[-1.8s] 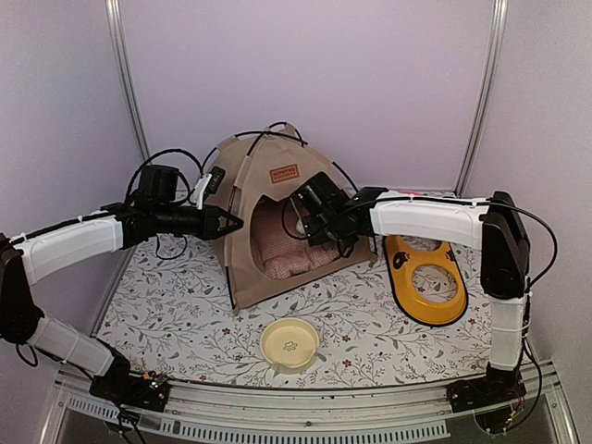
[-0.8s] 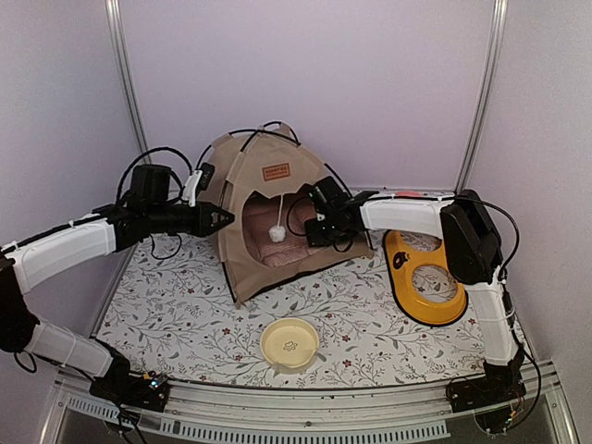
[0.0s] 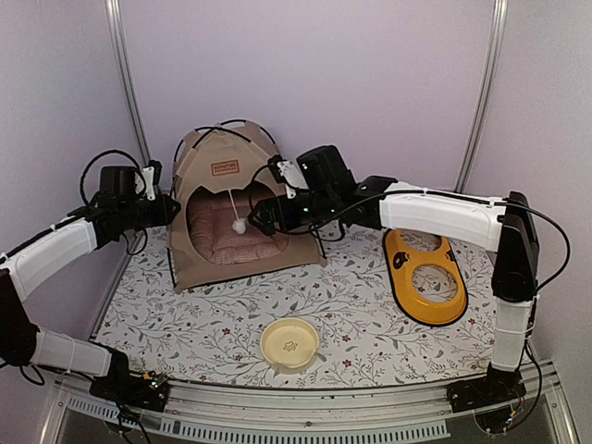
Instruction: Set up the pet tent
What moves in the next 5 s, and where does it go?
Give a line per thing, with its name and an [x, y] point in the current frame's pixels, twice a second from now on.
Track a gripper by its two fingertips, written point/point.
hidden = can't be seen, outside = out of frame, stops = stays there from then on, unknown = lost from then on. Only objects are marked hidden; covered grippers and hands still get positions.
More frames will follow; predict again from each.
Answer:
beige pet tent: [239, 209] [203, 198] [197, 199] stops
yellow double bowl holder: [426, 273] [426, 273] [426, 273] [426, 273] [426, 273] [426, 273] [424, 275] [381, 276] [367, 276] stops
robot's left gripper: [174, 207]/[179, 207] [136, 195]/[142, 193] [116, 192]/[137, 185] [117, 172]/[148, 162] [171, 168]/[204, 167] [228, 205]/[260, 214] [248, 237]/[277, 247] [244, 241]/[273, 250] stops
robot's right gripper: [251, 219]/[283, 210] [266, 221]/[296, 211] [296, 223]/[326, 216] [323, 215]/[353, 213] [358, 228]/[387, 233] [385, 264]/[415, 271] [388, 287]/[419, 294] [314, 265]/[344, 273] [314, 252]/[344, 253] [343, 257]/[370, 242] [352, 257]/[376, 241]

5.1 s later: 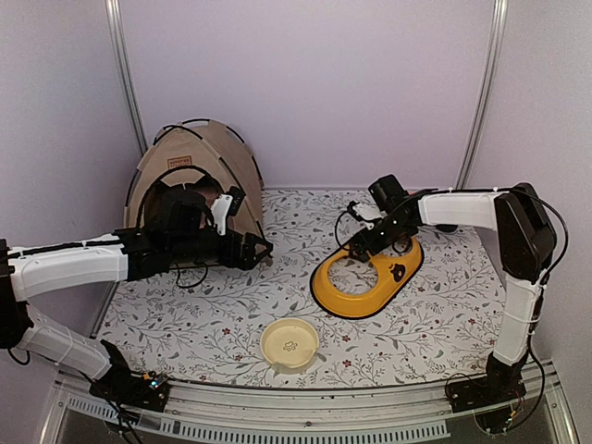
yellow double bowl holder: [367, 276] [362, 274] [355, 273] [354, 276] [352, 280] [357, 276] [360, 274] [353, 278] stops
cream bowl: [290, 344] [290, 344] [290, 344] [290, 344] [290, 344] [290, 344] [290, 344] [290, 344] [290, 344] [290, 340] [302, 302]
robot's left gripper: [243, 238]/[272, 247] [243, 239]/[272, 247] [244, 239]/[272, 247] [244, 239]/[272, 247] [245, 242]/[273, 249] [244, 245]/[272, 252] [245, 268]/[271, 274] [253, 317]/[273, 324] [263, 336]/[277, 343] [270, 329]/[272, 330] [292, 278]/[294, 279]
robot's right gripper: [351, 256]/[374, 241] [351, 257]/[370, 251] [351, 253]/[365, 258] [361, 258]/[382, 267] [339, 268]/[368, 272] [342, 262]/[367, 264] [345, 254]/[368, 262] [331, 261]/[356, 270] [334, 249]/[363, 258] [346, 227]/[377, 234] [352, 216]/[385, 222]

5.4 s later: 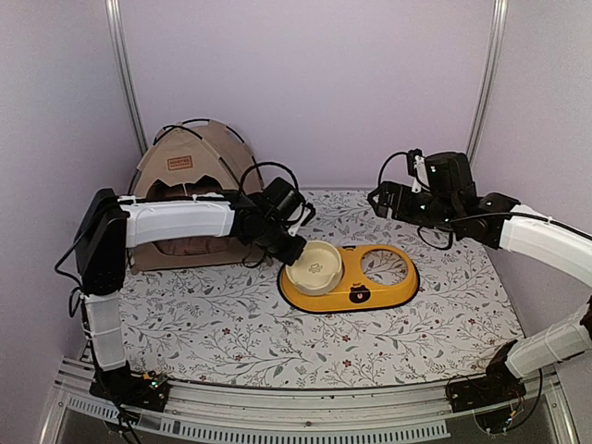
cream bowl: [314, 267] [315, 263] [322, 258] stops
robot's left gripper: [295, 254]/[297, 255] [297, 250]/[299, 251] [305, 240]/[306, 241] [307, 248]/[308, 249] [303, 246]/[313, 251] [299, 223]/[323, 236] [281, 210]/[311, 224] [269, 219]/[297, 233] [270, 237]/[295, 249] stops
robot's right gripper: [369, 198]/[401, 206] [373, 208]/[405, 216] [372, 210]/[403, 218] [372, 211]/[403, 218] [368, 216]/[400, 223] [365, 220]/[397, 227] [367, 208]/[399, 216] [360, 229]/[391, 237] [336, 247]/[356, 248] [343, 258]/[348, 257] [338, 258]/[355, 255]

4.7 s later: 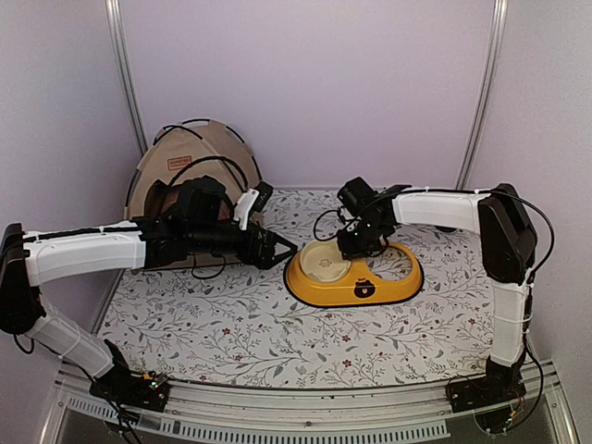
pink bowl: hidden hidden hidden [410, 206] [410, 206] [410, 206] [410, 206] [410, 206] [410, 213] [403, 231] [401, 237]
robot's left gripper: [272, 237]/[296, 249] [269, 237]/[293, 249] [267, 231]/[292, 242] [266, 231]/[292, 242] [265, 223]/[291, 234] [260, 208]/[287, 217] [258, 210]/[285, 219] [258, 211]/[285, 218] [266, 214]/[294, 218] [272, 209]/[301, 212] [271, 206]/[301, 208]
robot's right gripper: [342, 258]/[348, 258] [334, 250]/[352, 247] [320, 250]/[333, 248] [321, 260]/[335, 258] [314, 248]/[336, 246] [355, 190]/[384, 194] [383, 196]/[408, 200] [387, 202]/[408, 204] [387, 212]/[404, 215] [369, 230]/[385, 233] [374, 234]/[387, 236]

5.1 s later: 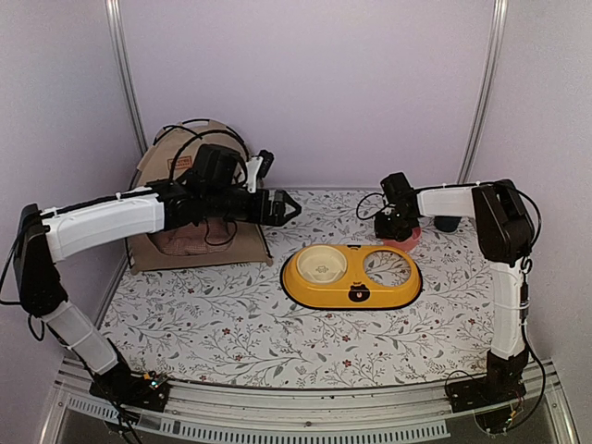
pink bowl: [401, 237] [402, 238] [403, 238] [404, 238] [405, 235] [408, 232] [410, 234] [401, 259] [396, 271] [392, 271] [391, 271]
robot's left gripper: [270, 207]/[299, 210] [262, 209]/[291, 212] [259, 211]/[287, 215] [259, 210]/[287, 214] [259, 210]/[287, 213] [261, 208]/[289, 210] [262, 204]/[290, 205] [260, 213]/[288, 216] stops
robot's right gripper: [375, 235]/[387, 236] [380, 238]/[388, 238] [382, 239]/[390, 239] [381, 232]/[387, 232] [384, 231]/[386, 231] [387, 218]/[390, 217] [390, 221]/[392, 221] [376, 249]/[379, 249] [373, 260]/[376, 259] [368, 261]/[370, 260] [366, 261]/[369, 261]

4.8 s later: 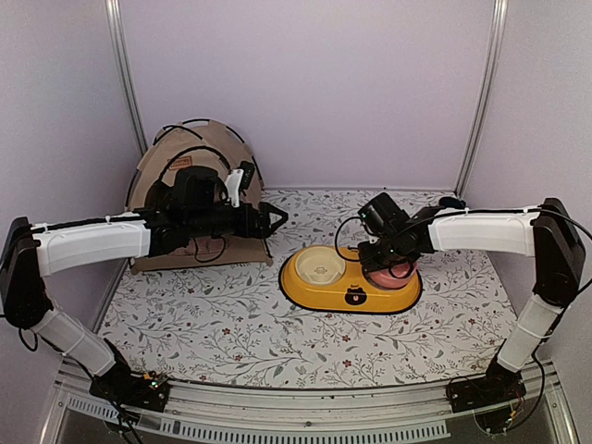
robot's left gripper: [259, 214]/[286, 217] [259, 213]/[286, 216] [260, 214]/[287, 216] [261, 214]/[288, 217] [261, 215]/[288, 217] [260, 214]/[287, 216] [245, 223]/[274, 224] [206, 231]/[237, 227] [179, 235]/[213, 236] [159, 227]/[194, 227] [134, 234]/[169, 233]
robot's right gripper: [367, 261]/[369, 261] [365, 262]/[368, 261] [362, 267]/[365, 266] [354, 256]/[379, 252] [367, 262]/[385, 261] [368, 262]/[389, 262] [380, 236]/[414, 238] [415, 225]/[448, 232] [449, 228]/[480, 236] [457, 234]/[486, 239] [454, 226]/[484, 230]

